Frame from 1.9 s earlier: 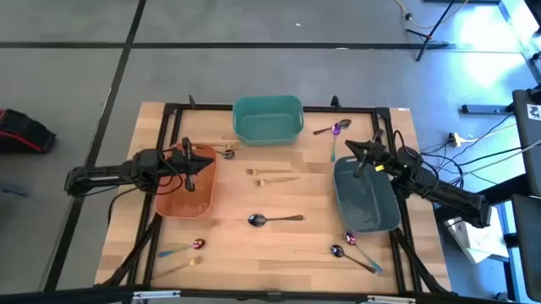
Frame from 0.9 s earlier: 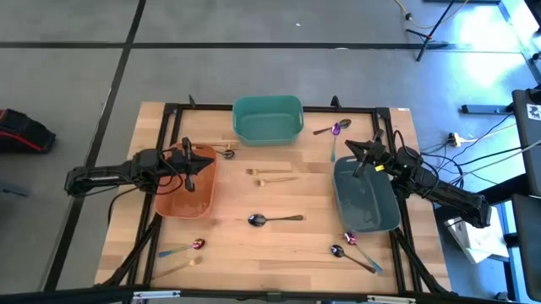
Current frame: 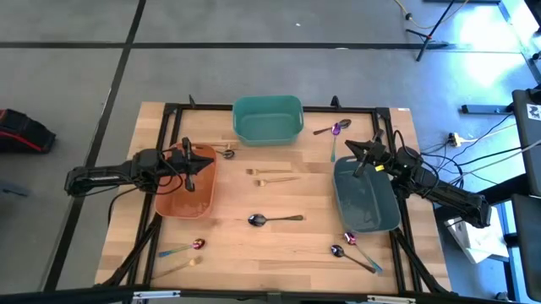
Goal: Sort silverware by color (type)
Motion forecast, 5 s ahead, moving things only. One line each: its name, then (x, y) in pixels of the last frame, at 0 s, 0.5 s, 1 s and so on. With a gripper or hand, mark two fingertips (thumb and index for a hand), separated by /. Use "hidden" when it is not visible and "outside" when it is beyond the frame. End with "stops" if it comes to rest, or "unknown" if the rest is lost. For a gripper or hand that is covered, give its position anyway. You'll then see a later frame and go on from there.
robot's left gripper: (214, 160)/(214, 160) (207, 152)/(207, 152) (211, 146)/(211, 147) (243, 147)/(243, 147) (267, 156)/(267, 157) (281, 159)/(282, 168) (274, 171)/(275, 179) (273, 174)/(274, 181) (270, 169)/(271, 177) (224, 168)/(227, 175) (205, 175)/(208, 183)
robot's right gripper: (345, 143)/(346, 142) (346, 143)/(346, 142) (348, 139)/(349, 138) (350, 139)/(351, 138) (342, 148)/(342, 147) (335, 152)/(335, 151) stops

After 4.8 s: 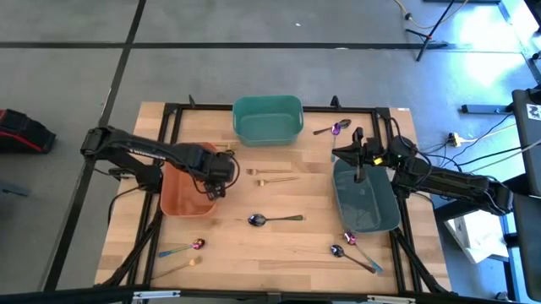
gold fork: (277, 181) (277, 181) (277, 181) (277, 181) (277, 181) (277, 181) (277, 175) (276, 157) (275, 135) (273, 114) (272, 124)
robot's left gripper: (211, 172)/(214, 180) (216, 179)/(219, 187) (240, 172)/(242, 181) (271, 173)/(273, 181) (272, 175)/(273, 183) (272, 179)/(272, 182) (276, 178)/(276, 179) (278, 149)/(279, 150) (271, 120)/(272, 121) (268, 118)/(268, 118) (267, 124)/(268, 125)
robot's right gripper: (333, 152)/(333, 151) (333, 152)/(333, 151) (333, 152)/(333, 151) (332, 152)/(332, 151) (332, 152)/(332, 151) (332, 152)/(332, 151) (332, 151)/(332, 150) (333, 147)/(333, 146) (335, 139)/(335, 138) stops

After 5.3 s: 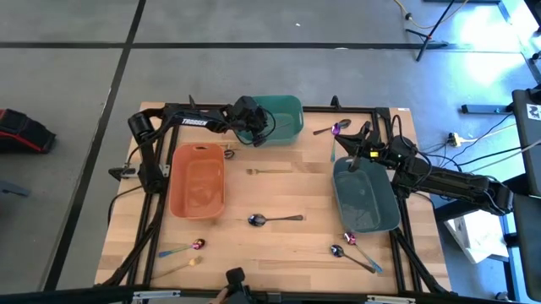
gold fork: (269, 171) (269, 171) (269, 171) (269, 171) (269, 171) (269, 171) (269, 171) (269, 171) (269, 171) (268, 167) (263, 152)
human hand: outside outside outside outside outside outside (24, 222)/(25, 231) (30, 118)/(31, 126) (4, 62)/(7, 68) outside (14, 19)/(20, 25)
robot's left gripper: (267, 123)/(268, 126) (270, 120)/(272, 124) (277, 147)/(277, 151) (274, 157)/(274, 162) (273, 161)/(272, 168) (269, 168)/(268, 175) (268, 169)/(268, 176) (267, 171)/(266, 174) (267, 172)/(266, 172) (267, 168)/(267, 169) (269, 150)/(269, 151)

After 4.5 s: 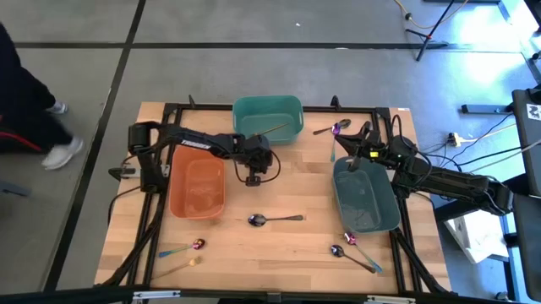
gold fork: (268, 167) (263, 152) (267, 139) (271, 127) (272, 122) (272, 131) stops
human hand: outside (14, 19)/(20, 25) (18, 18)/(25, 25) (22, 16)/(29, 24) (23, 15)/(30, 23) (24, 16)/(31, 25) (26, 17)/(33, 25) (29, 16)/(36, 25) (30, 16)/(37, 25) outside outside
robot's left gripper: (267, 168)/(267, 169) (269, 150)/(269, 151) (269, 121)/(270, 123) (269, 120)/(269, 121) (268, 123)/(268, 124) (267, 123)/(268, 126) (264, 118)/(265, 123) (240, 112)/(241, 117) (220, 109)/(222, 113) (217, 122)/(219, 126) (219, 134)/(220, 138)

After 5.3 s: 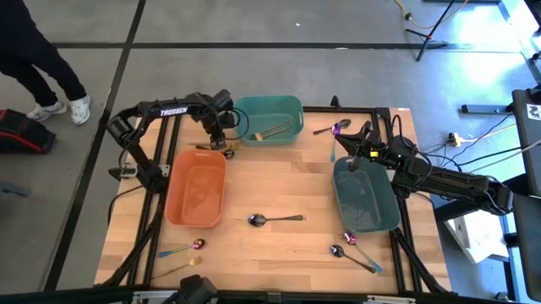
gold fork: (270, 130) (270, 135) (268, 145) (263, 147) (262, 148) (262, 148) (262, 146) (262, 143) (262, 139) (258, 137) (255, 137)
gold fork: (272, 134) (272, 139) (266, 152) (262, 154) (261, 155) (261, 155) (261, 153) (262, 149) (263, 145) (260, 143) (257, 143)
teal green plastic bin: (268, 120) (269, 125) (266, 136) (265, 138) (265, 140) (265, 140) (264, 137) (263, 132) (263, 127) (260, 126) (259, 126)
human hand: outside outside outside (34, 54)/(31, 62) (36, 61)/(36, 68) (29, 90)/(29, 96) (26, 115)/(24, 123) (25, 115)/(24, 122) (25, 114)/(25, 122) (38, 119)/(39, 127) (51, 123)/(51, 131)
robot's left gripper: (222, 137)/(222, 141) (219, 141)/(219, 145) (211, 142)/(211, 146) (214, 140)/(214, 144) (217, 133)/(218, 137) (217, 133)/(218, 137) (217, 133)/(218, 137) (217, 134)/(218, 138) (213, 135)/(214, 139) stops
robot's right gripper: (336, 136)/(336, 135) (336, 136)/(336, 135) (336, 136)/(336, 135) (336, 136)/(336, 135) (326, 138)/(326, 137) (288, 160)/(288, 159) (272, 179)/(272, 178) (283, 156)/(283, 155) (299, 150)/(299, 149) (305, 153)/(305, 152) (299, 159)/(299, 158)

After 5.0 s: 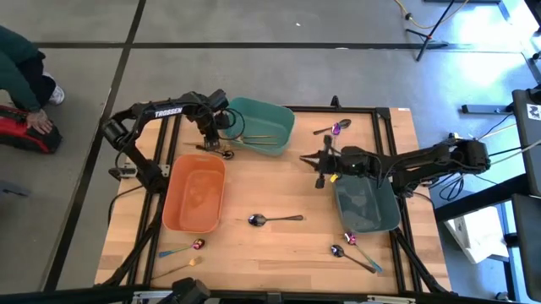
human hand: (51, 123)/(51, 131) (53, 124)/(53, 132) (55, 124)/(55, 132) (39, 119)/(40, 127) (34, 118)/(35, 126) (29, 117)/(30, 124) (25, 117)/(25, 123) stops
robot's left gripper: (215, 138)/(216, 142) (208, 139)/(209, 143) (205, 141)/(206, 145) (205, 135)/(206, 139) (202, 132)/(203, 137) (204, 146)/(205, 150) (207, 136)/(209, 142) (211, 141)/(212, 146) (207, 138)/(208, 143) (207, 143)/(208, 148) (210, 142)/(211, 147)
robot's right gripper: (299, 159)/(299, 158) (274, 159)/(274, 158) (279, 140)/(279, 139) (280, 140)/(280, 139) (278, 143)/(279, 143) (275, 154)/(276, 153) (276, 158)/(276, 157) (275, 160)/(275, 159) (277, 149)/(277, 148) stops

